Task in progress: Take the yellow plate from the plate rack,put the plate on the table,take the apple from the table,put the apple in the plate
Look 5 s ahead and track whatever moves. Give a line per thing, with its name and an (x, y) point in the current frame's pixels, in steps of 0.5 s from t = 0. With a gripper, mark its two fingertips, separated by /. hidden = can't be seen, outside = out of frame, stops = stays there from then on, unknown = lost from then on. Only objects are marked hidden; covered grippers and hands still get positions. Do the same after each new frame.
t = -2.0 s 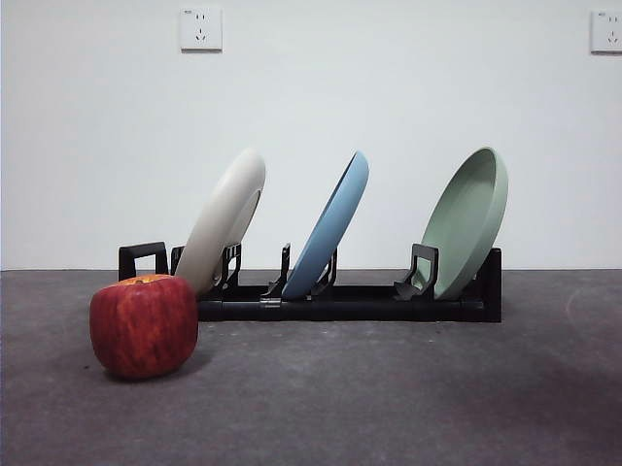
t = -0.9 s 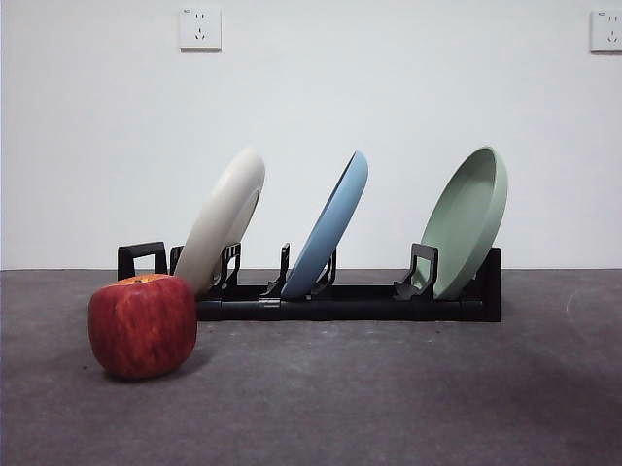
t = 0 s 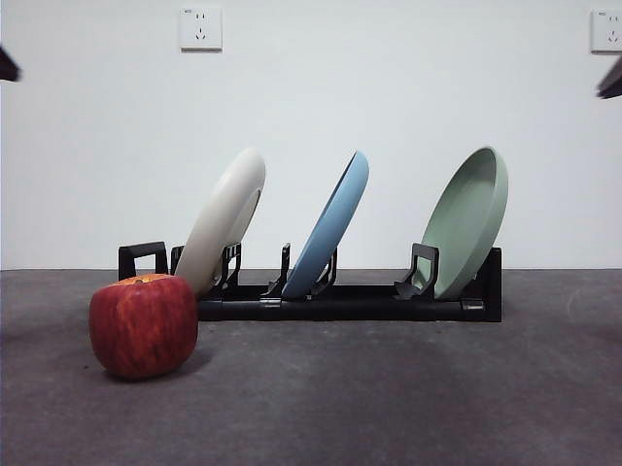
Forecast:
pale cream plate: (220, 224) (220, 224) (220, 224) (213, 206) (201, 124) (238, 48) (318, 161) (339, 325) (352, 360) stops
left gripper: (20, 72)/(17, 81) (132, 92)/(108, 109) (247, 134)/(223, 146) (251, 143)/(229, 142) (241, 76)/(220, 71) outside (420, 136)/(398, 121) (436, 334)/(416, 314) (485, 361)/(433, 336) (477, 185)/(396, 171) outside
right gripper: (598, 88)/(600, 97) (528, 92)/(562, 125) (526, 91)/(565, 130) (524, 85)/(564, 124) (523, 66)/(562, 104) outside outside outside outside outside outside

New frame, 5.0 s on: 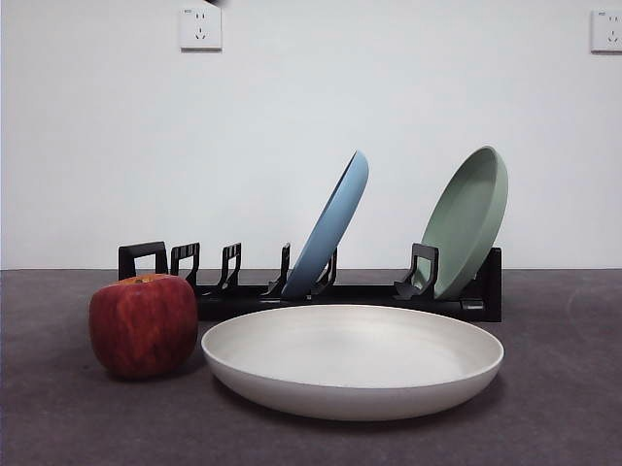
red apple: (144, 325) (144, 325) (144, 325) (139, 327) (168, 261) (245, 99) (430, 63) (379, 229) (372, 306) (369, 323) (367, 323)
right gripper: outside outside (113, 84)/(200, 112) (85, 281)/(183, 265) (112, 286)/(206, 263) (195, 111)/(279, 115) (382, 79)/(464, 75) (330, 251)/(412, 240) (324, 330)/(410, 309) (313, 324)/(413, 316) (329, 171)/(414, 181)

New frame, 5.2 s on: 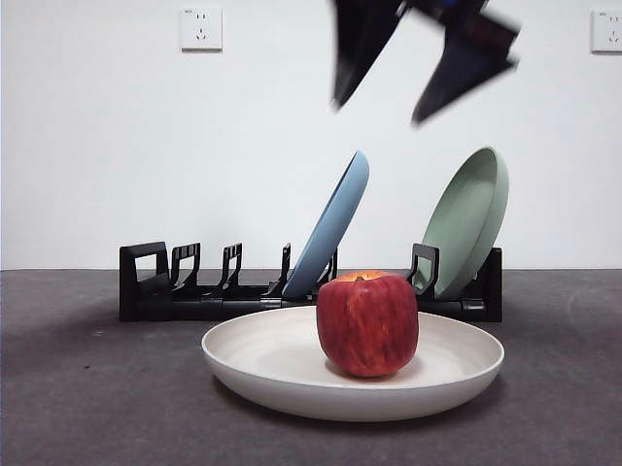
left gripper: outside (120, 4)/(114, 12) (87, 83)/(81, 92) (44, 187)/(38, 199) (38, 202)/(31, 215) outside outside outside outside outside outside
right gripper: (336, 107)/(414, 123) (491, 44)/(514, 52) (567, 117)/(571, 124) (578, 218)/(581, 227) (578, 228)/(582, 239) (578, 228)/(582, 239) (578, 228)/(582, 239) (578, 228)/(582, 239) outside outside outside

